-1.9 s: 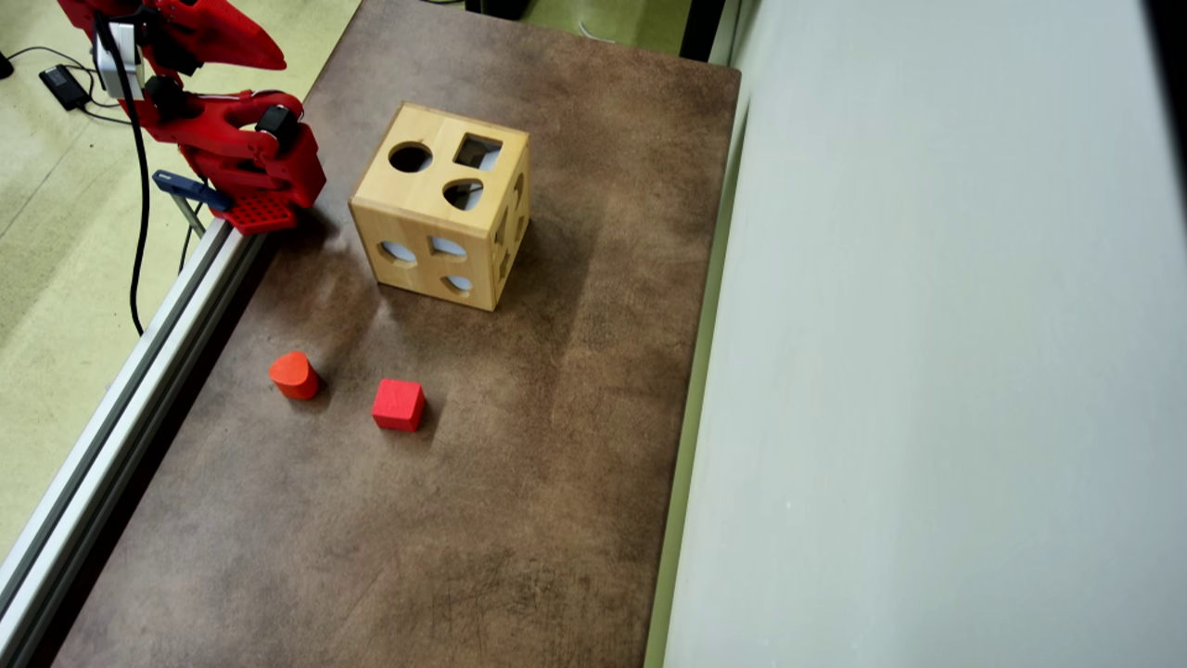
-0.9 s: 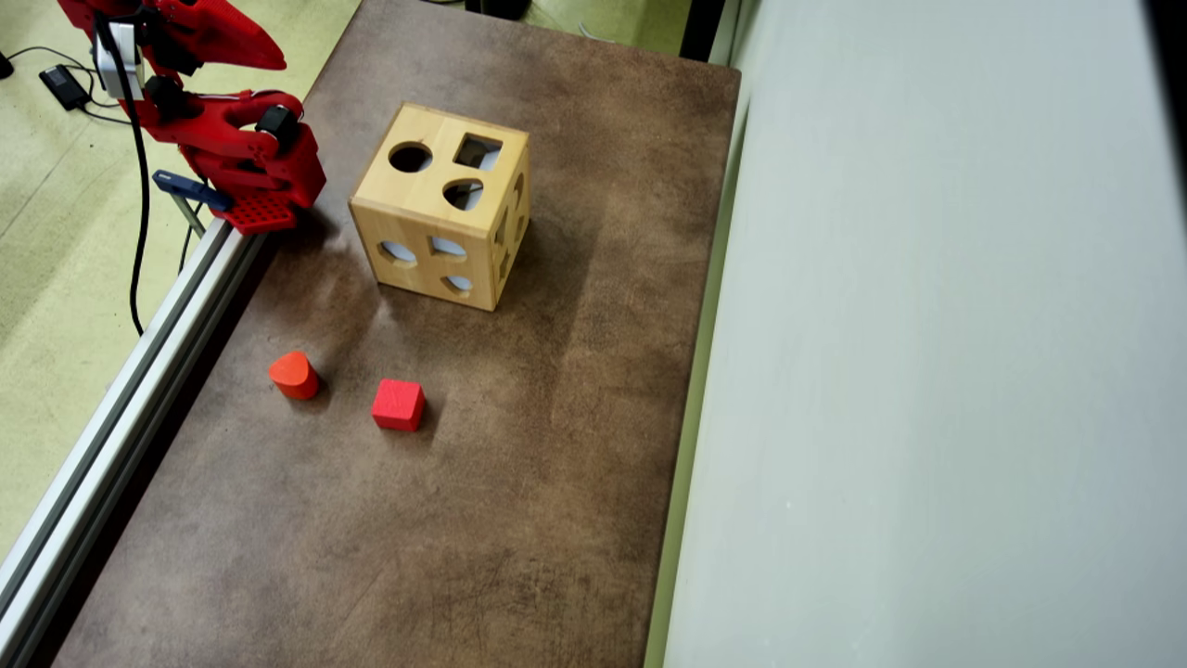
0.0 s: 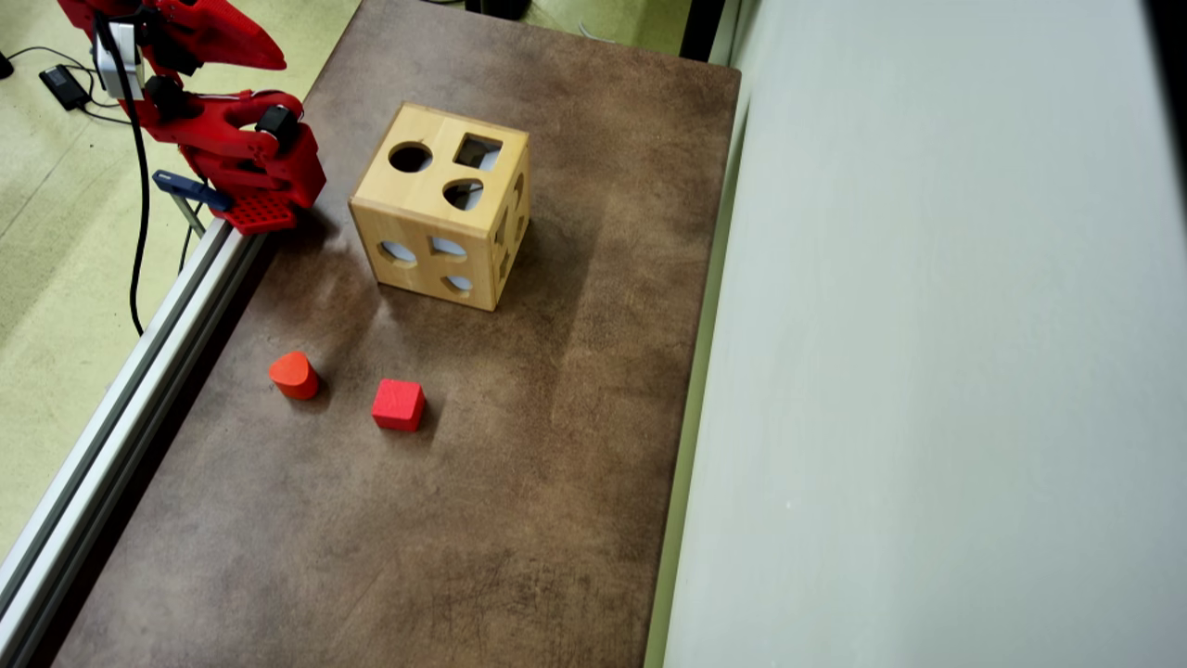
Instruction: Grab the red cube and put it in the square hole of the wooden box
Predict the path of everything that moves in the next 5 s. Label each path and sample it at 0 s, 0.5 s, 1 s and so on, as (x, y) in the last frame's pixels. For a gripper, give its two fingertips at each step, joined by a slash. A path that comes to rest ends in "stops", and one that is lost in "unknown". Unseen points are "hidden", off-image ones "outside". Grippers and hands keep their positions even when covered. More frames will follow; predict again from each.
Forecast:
gripper: (293, 65)/(293, 66) (327, 82)/(326, 83) (379, 275)/(378, 274) (392, 346)/(391, 345) (394, 353)/(393, 353) (374, 361)/(334, 348) (356, 372)/(301, 346) (368, 376)/(313, 352) (382, 371)/(331, 341) (387, 382)/(338, 353) (390, 390)/(342, 361)

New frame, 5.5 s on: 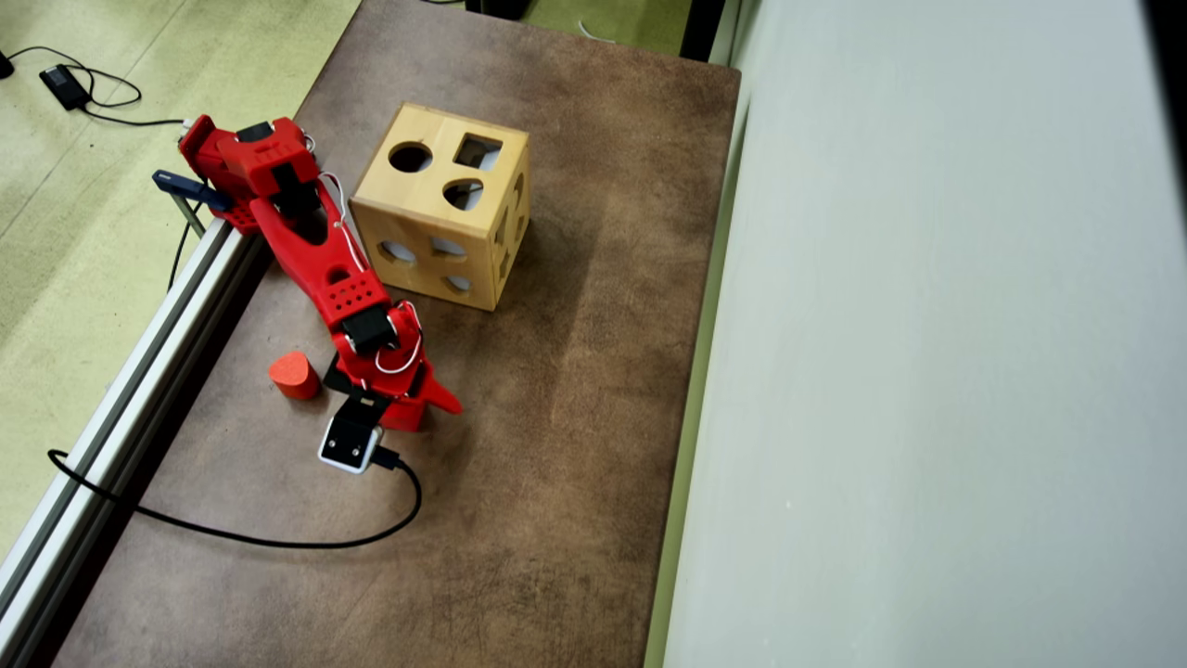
red cube: (397, 405) (397, 405) (397, 405) (397, 405) (396, 402) (388, 383) (375, 330) (407, 248) (440, 165) (453, 147) (468, 141)
gripper: (391, 394)/(340, 367) (393, 395)/(338, 375) (393, 395)/(338, 375) (393, 395)/(356, 382) (393, 395)/(367, 386) (376, 361)/(351, 350) (364, 323)/(336, 313) (417, 237)/(390, 229) (427, 161)/(401, 152) (449, 144)/(423, 138) (467, 135)/(443, 128)

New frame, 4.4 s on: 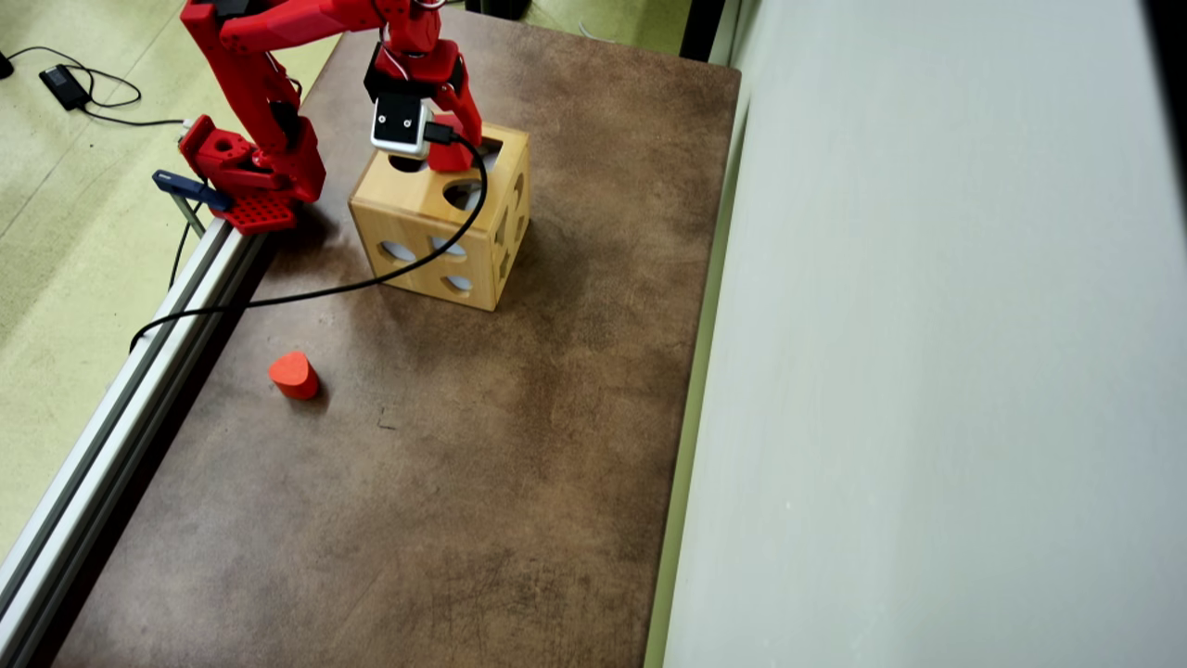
red cube: (449, 148) (467, 141) (473, 141) (458, 139) (474, 145) (477, 147) (477, 147) (477, 148) hidden hidden hidden
gripper: (442, 143)/(416, 137) (462, 137)/(437, 130) (468, 135)/(444, 128) (455, 134)/(431, 126) (471, 144)/(447, 134) (464, 143)/(439, 132) (464, 143)/(439, 132) (462, 145)/(437, 134) (455, 146)/(419, 130) (438, 95)/(402, 90) (350, 62)/(330, 72)

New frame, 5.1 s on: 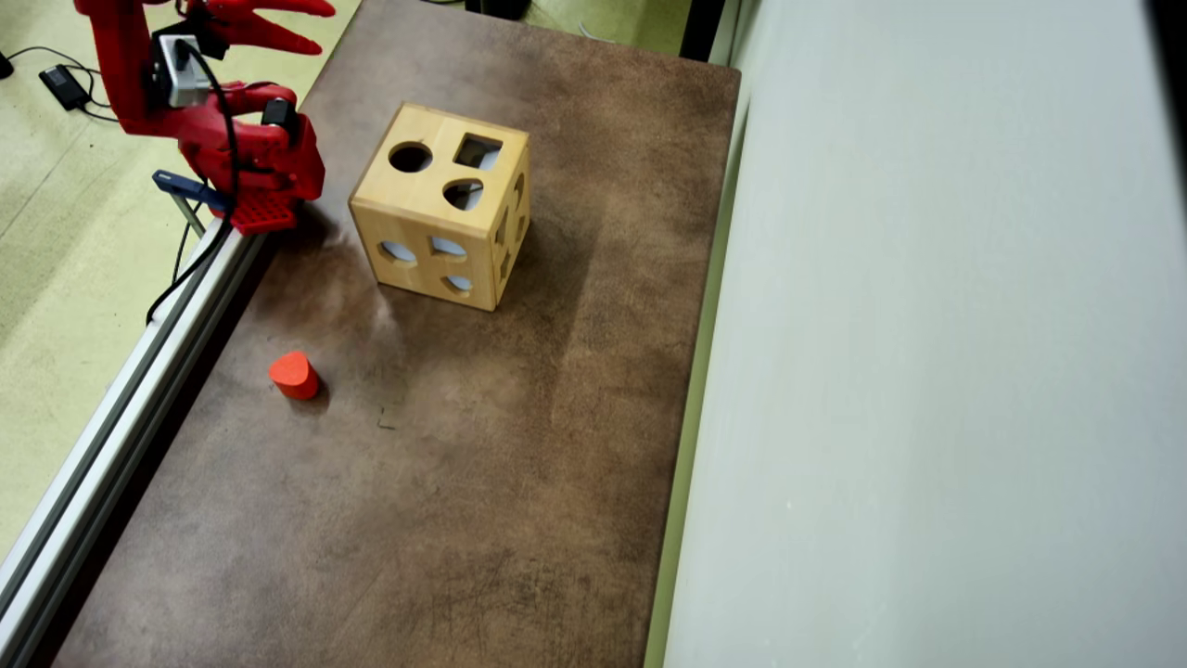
gripper: (336, 58)/(321, 71) (305, 53)/(301, 76) (291, 73)/(292, 95) (289, 71)/(289, 76) stops

